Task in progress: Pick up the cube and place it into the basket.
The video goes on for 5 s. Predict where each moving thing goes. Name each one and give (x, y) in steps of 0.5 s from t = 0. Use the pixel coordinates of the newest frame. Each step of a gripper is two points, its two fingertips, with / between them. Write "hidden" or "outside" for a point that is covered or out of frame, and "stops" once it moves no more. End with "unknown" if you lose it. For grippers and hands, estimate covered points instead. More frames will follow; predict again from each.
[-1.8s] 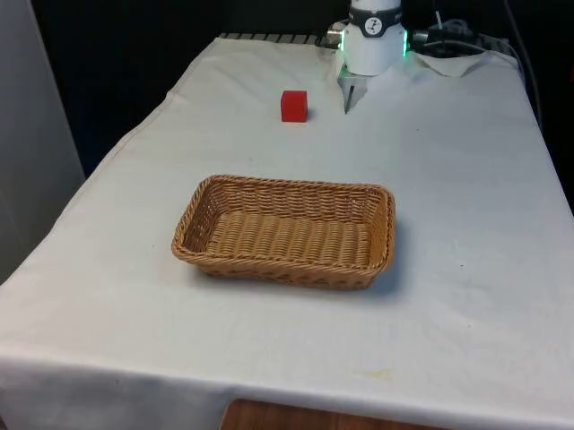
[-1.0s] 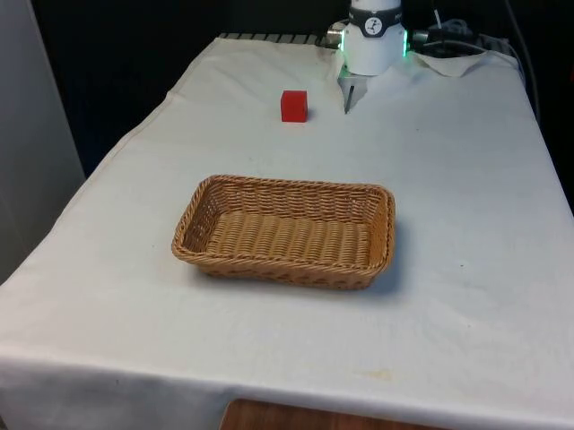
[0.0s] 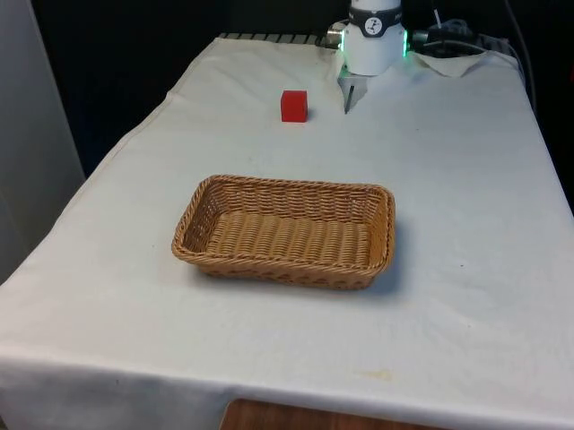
black two-finger gripper: outside outside outside outside outside outside outside outside (269, 21)/(318, 21) (274, 34)/(322, 33) (278, 49)/(325, 49)

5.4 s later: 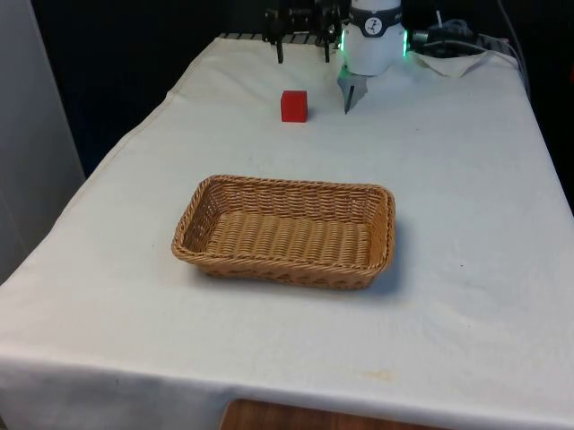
black two-finger gripper: (281, 62)/(327, 61) (279, 76)/(325, 76) (276, 90)/(321, 91) (271, 94)/(315, 97) (267, 98)/(310, 102) (266, 101)/(309, 105) (269, 103)/(312, 107) (271, 106)/(311, 110) (274, 109)/(308, 113) stops

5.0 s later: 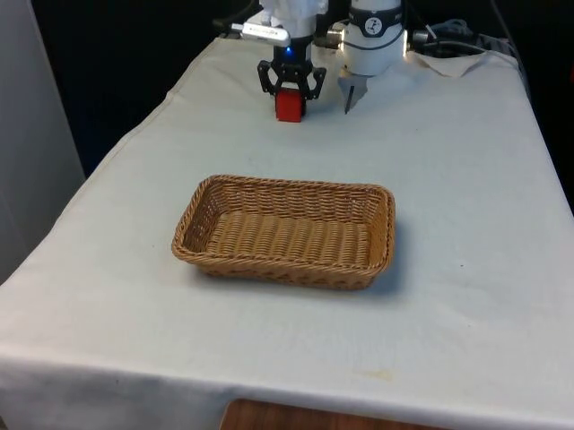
red cube: (289, 105) (289, 98) (288, 89) (283, 71) (279, 54) (274, 30) (270, 10) (267, 0) (272, 0) (275, 0) (281, 1)
black two-finger gripper: (276, 110)/(304, 114) (276, 104)/(304, 108) (275, 97)/(304, 99) (269, 80)/(300, 82) (263, 64)/(296, 66) (257, 41)/(291, 43) (254, 22)/(288, 24) outside outside (255, 2)/(294, 6) (260, 7)/(300, 13)

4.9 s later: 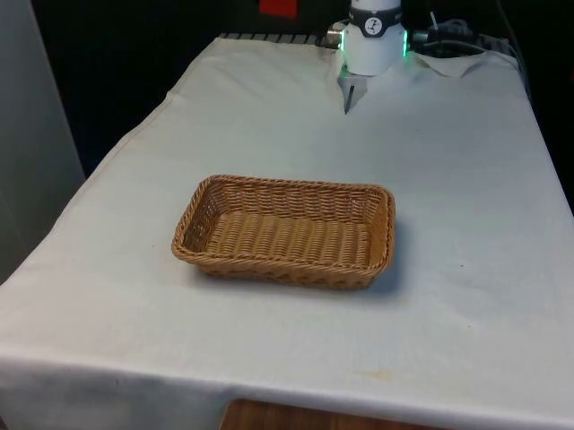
red cube: (279, 0) (288, 6) (300, 17) (314, 30) (331, 50) (343, 75) (341, 101) (329, 142) (319, 176) (314, 206) (312, 223)
black two-finger gripper: (258, 5)/(299, 11) (265, 15)/(308, 21) (273, 26)/(319, 33) (286, 41)/(333, 49) (303, 64)/(350, 70) (316, 90)/(364, 94) (317, 115)/(363, 118) (306, 153)/(350, 158) (297, 185)/(339, 191) (293, 214)/(333, 220) (293, 229)/(333, 235)

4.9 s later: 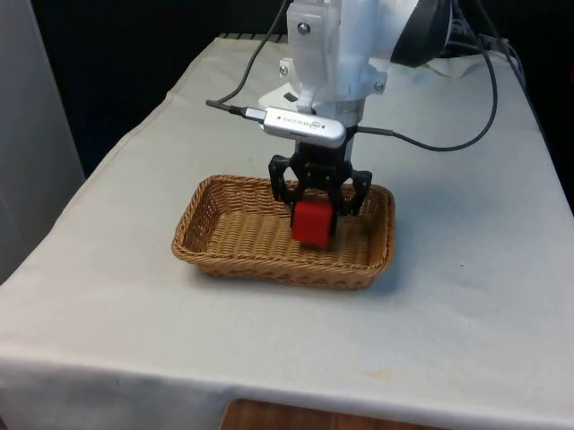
black two-finger gripper: (292, 228)/(333, 234) (294, 233)/(335, 240) (293, 236)/(333, 245) (283, 228)/(346, 242) (280, 219)/(344, 232) (280, 192)/(347, 205) (280, 167)/(349, 179) (279, 144)/(352, 154) (283, 132)/(354, 140) (287, 119)/(357, 127) (290, 105)/(360, 110)

